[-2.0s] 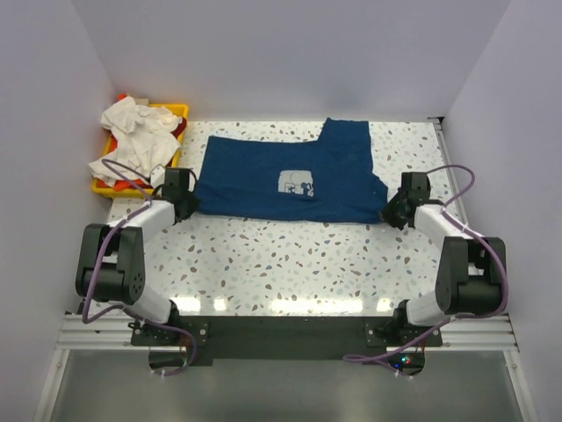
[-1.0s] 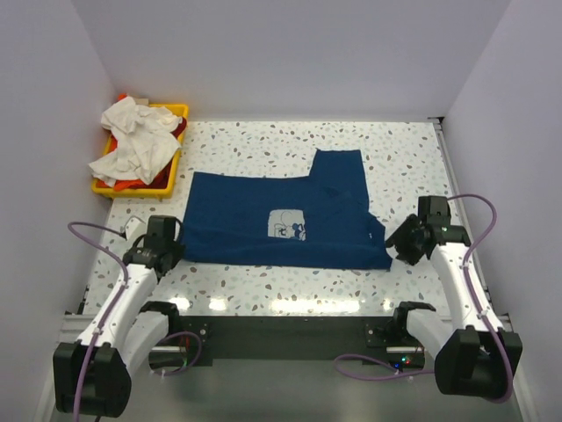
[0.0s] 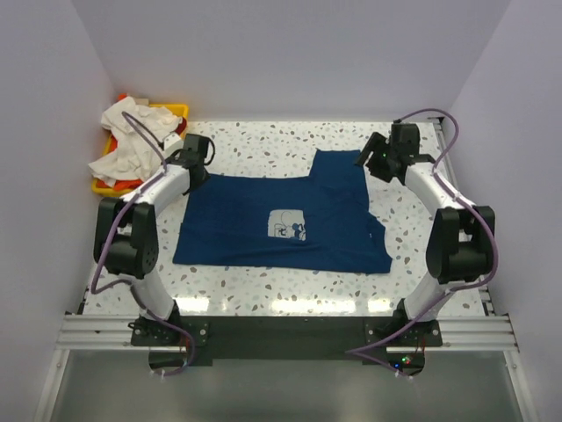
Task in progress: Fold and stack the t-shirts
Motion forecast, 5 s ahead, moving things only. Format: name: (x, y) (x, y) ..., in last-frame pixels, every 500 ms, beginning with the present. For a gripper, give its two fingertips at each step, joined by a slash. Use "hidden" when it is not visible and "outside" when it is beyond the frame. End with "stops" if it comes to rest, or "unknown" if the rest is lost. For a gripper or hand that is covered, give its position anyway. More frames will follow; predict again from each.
robot's left gripper: (186, 188)/(197, 179) (194, 171)/(202, 166) (193, 169)/(201, 165) (195, 173)/(201, 170) (198, 172)/(198, 172) (198, 172)/(198, 172) (198, 172)/(198, 172) (199, 172)/(199, 172) (197, 165)/(197, 165) (192, 171)/(192, 171) (190, 188)/(190, 188)
robot's right gripper: (355, 162)/(371, 172) (350, 161)/(364, 169) (350, 154)/(364, 161) (349, 153)/(363, 160) (347, 154)/(361, 161) (350, 152)/(364, 157) (352, 153)/(359, 155) (357, 154)/(357, 154) (369, 144)/(369, 144) (374, 158)/(374, 158) (380, 189)/(380, 189)

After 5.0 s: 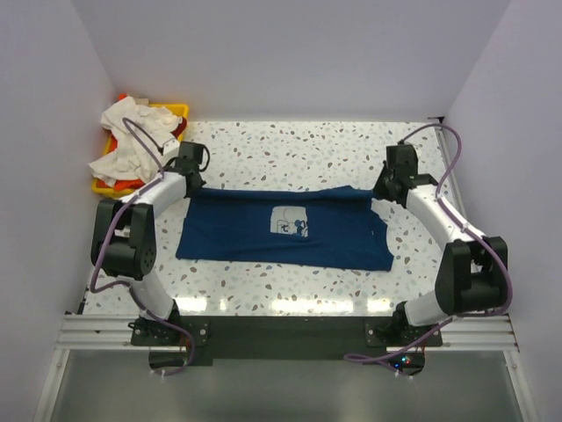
robot's left gripper: (190, 189)/(190, 189) (189, 200)/(189, 200) (189, 204)/(189, 204) (189, 209)/(189, 209) (188, 212)/(188, 212) (187, 209)/(187, 209) (187, 209)/(187, 209) (180, 215)/(188, 208) (197, 216)/(206, 208) (202, 211)/(213, 204) (204, 211)/(214, 205)
robot's right gripper: (380, 191)/(380, 191) (378, 211)/(378, 211) (375, 220)/(375, 220) (372, 227)/(372, 227) (370, 233)/(370, 233) (370, 235)/(370, 235) (375, 236)/(375, 236) (370, 233)/(379, 238) (351, 214)/(360, 217) (347, 210)/(357, 212) (344, 213)/(344, 213)

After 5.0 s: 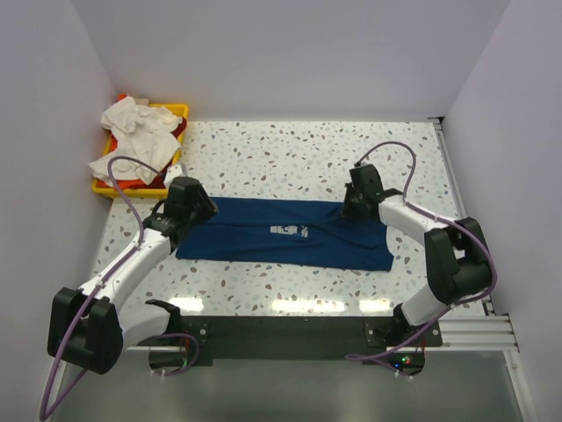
navy blue t-shirt: (285, 233) (285, 233) (285, 233) (285, 233) (285, 233) (286, 233) (286, 225) (296, 222) (302, 220) stops
robot's left gripper: (204, 211)/(214, 205) (206, 212)/(216, 206) (207, 215)/(217, 209) (207, 216)/(217, 210) (210, 217)/(219, 212) (229, 239)/(232, 238) (235, 238)/(237, 238) (265, 258)/(267, 257) (306, 256)/(311, 256) (294, 245)/(297, 246) (287, 270)/(288, 270)
robot's right gripper: (344, 214)/(344, 214) (337, 233)/(337, 233) (328, 247)/(329, 247) (324, 247)/(326, 248) (331, 238)/(338, 239) (344, 247)/(351, 249) (342, 235)/(348, 239) (341, 193)/(348, 195) (336, 163)/(350, 164) (338, 162)/(347, 163) (337, 182)/(342, 183)

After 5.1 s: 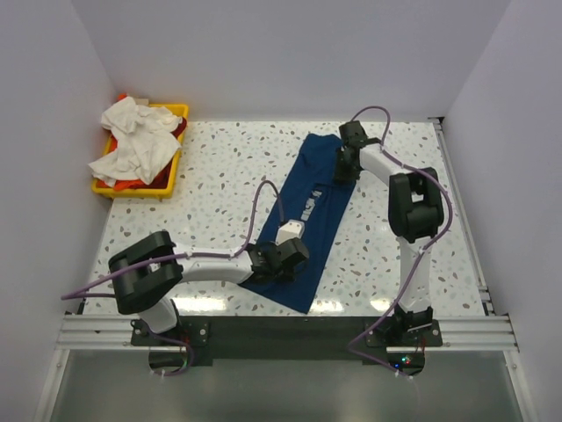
navy blue t-shirt: (306, 222) (313, 215) (313, 215) (313, 215) (313, 215) (313, 215) (314, 216) (314, 220) (314, 200) (314, 191) (315, 187)
robot's left gripper: (290, 270)/(290, 271) (313, 267)/(315, 267) (287, 242)/(296, 241) (265, 266)/(280, 267) (260, 278)/(273, 279) (266, 282)/(273, 282) (273, 289)/(273, 289) (274, 295)/(274, 295) (294, 237)/(294, 237) (289, 194)/(289, 194) (286, 182)/(286, 182)
robot's right gripper: (337, 181)/(342, 182) (334, 164)/(341, 164) (338, 168)/(352, 171) (333, 257)/(345, 261) (340, 285)/(350, 289) (336, 295)/(345, 299) (334, 299)/(336, 300) (343, 298)/(344, 298) (328, 237)/(328, 237) (335, 200)/(335, 200) (339, 191)/(339, 191)

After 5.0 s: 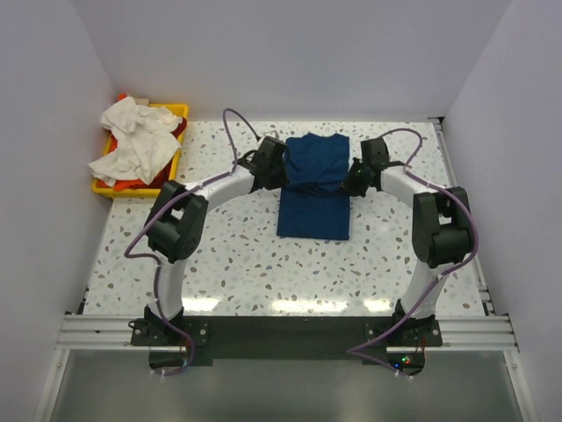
navy blue t-shirt: (315, 187) (315, 187) (315, 187) (313, 188) (305, 205) (297, 222) (299, 229) stops
robot's left gripper: (286, 183)/(286, 183) (278, 179)/(291, 176) (298, 180)/(299, 180) (293, 181)/(293, 181) (283, 195)/(284, 195) (268, 228)/(269, 228) (264, 227)/(265, 226) (268, 223)/(270, 223) (262, 218)/(268, 216) (249, 240)/(261, 236) (256, 281)/(265, 279)
robot's right gripper: (339, 190)/(340, 191) (339, 177)/(350, 184) (328, 181)/(334, 184) (336, 180)/(341, 183) (329, 186)/(334, 189) (317, 214)/(322, 216) (323, 224)/(328, 226) (329, 225)/(334, 226) (331, 227)/(336, 228) (334, 238)/(342, 240) (336, 286)/(344, 288)

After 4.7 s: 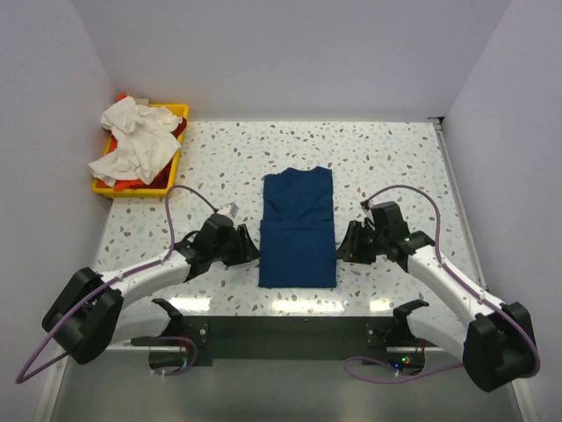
navy blue t-shirt: (299, 229) (299, 229) (299, 229) (299, 229) (299, 226) (298, 214) (298, 197) (297, 185) (296, 180) stops
robot's left gripper: (249, 257)/(260, 254) (257, 283)/(266, 281) (261, 286)/(267, 285) (263, 288)/(268, 286) (264, 286)/(264, 286) (276, 240)/(276, 240) (275, 177)/(275, 177) (271, 154)/(271, 154) (262, 149)/(270, 144) (277, 154)/(278, 154) (269, 156)/(269, 155)
robot's right gripper: (334, 256)/(342, 258) (336, 291)/(343, 294) (332, 286)/(339, 290) (329, 282)/(335, 286) (334, 282)/(334, 282) (328, 243)/(328, 243) (317, 179)/(317, 179) (319, 159)/(319, 159) (325, 146)/(333, 153) (304, 155)/(308, 157) (320, 152)/(323, 155)

